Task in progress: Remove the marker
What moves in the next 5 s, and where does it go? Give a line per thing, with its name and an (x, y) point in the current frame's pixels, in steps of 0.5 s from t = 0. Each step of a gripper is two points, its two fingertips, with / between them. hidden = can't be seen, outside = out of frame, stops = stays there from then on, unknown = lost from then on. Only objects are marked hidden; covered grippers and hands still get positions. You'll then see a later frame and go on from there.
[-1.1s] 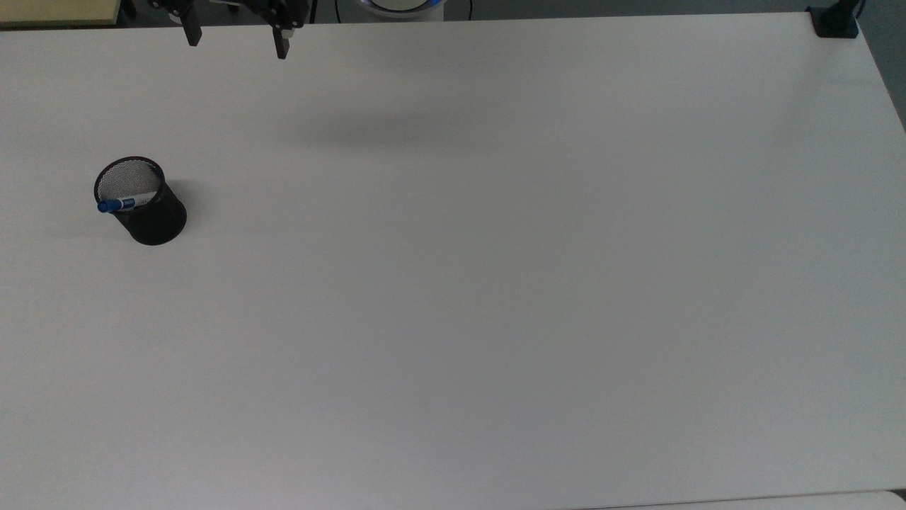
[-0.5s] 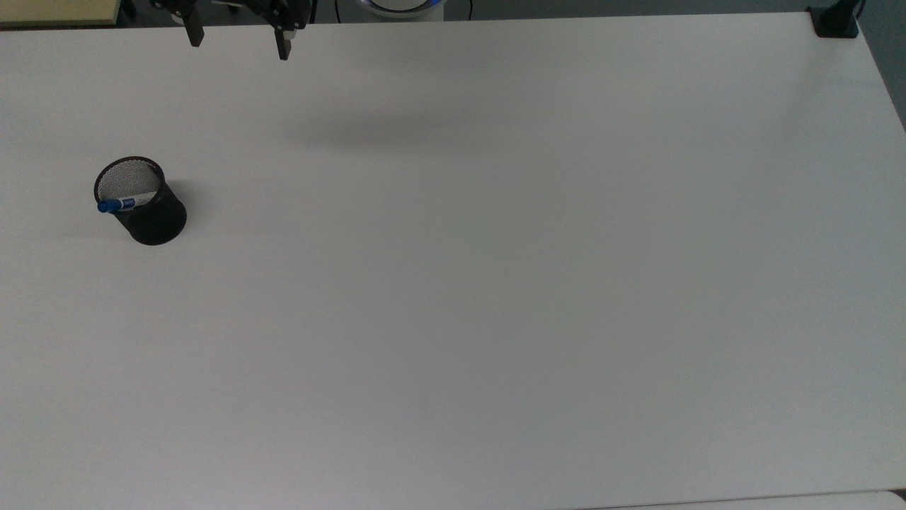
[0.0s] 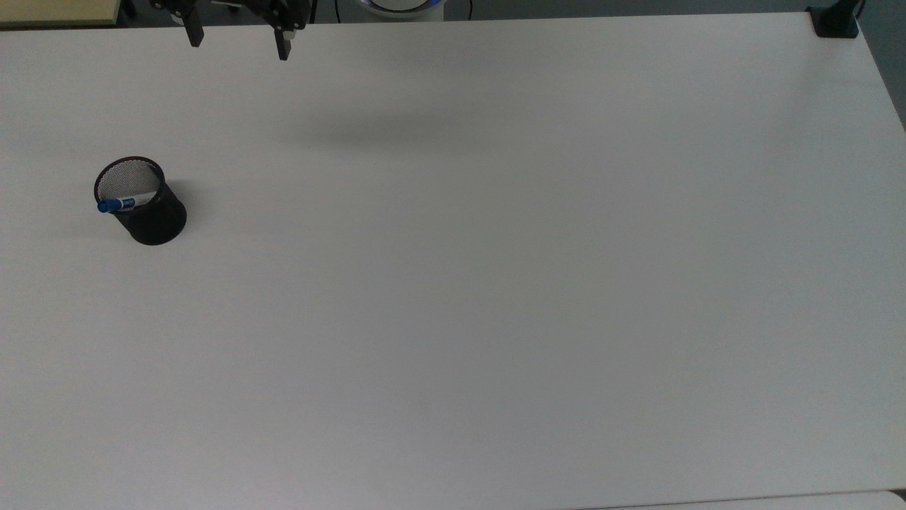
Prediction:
blue and white marker: (134, 201) (134, 201) (134, 201) (134, 201) (134, 202) (133, 204) (108, 188) (117, 100) (224, 118) hidden hidden
gripper: (201, 43)/(281, 55) (168, 50)/(249, 53) (104, 111)/(183, 118) (87, 172)/(160, 184) (97, 202)/(146, 212) (109, 216)/(122, 218) (81, 202)/(94, 205) (59, 98)/(75, 102) (217, 147)/(230, 147) (318, 202)/(330, 202) (337, 233)/(348, 234)

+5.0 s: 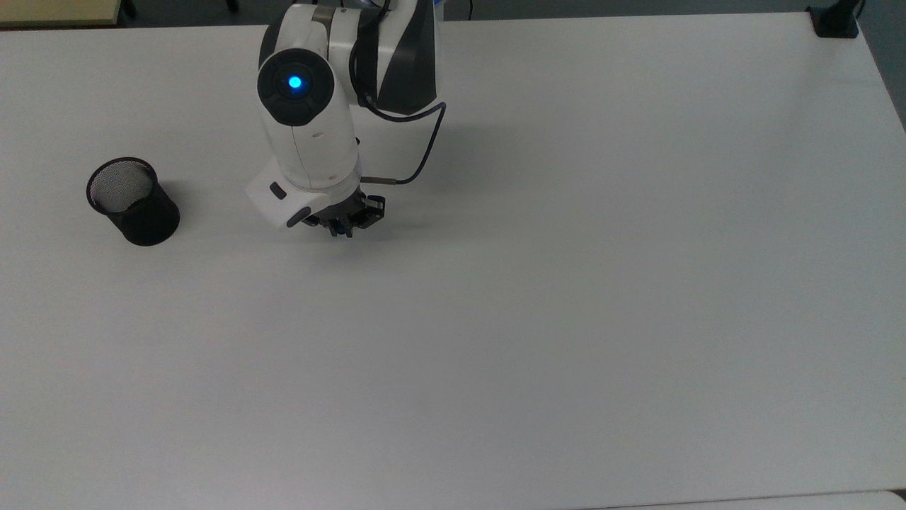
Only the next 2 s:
gripper: (337, 232)/(348, 232) (325, 244)/(363, 247) (287, 214)/(353, 223) (242, 68)/(316, 86) (239, 47)/(316, 55)

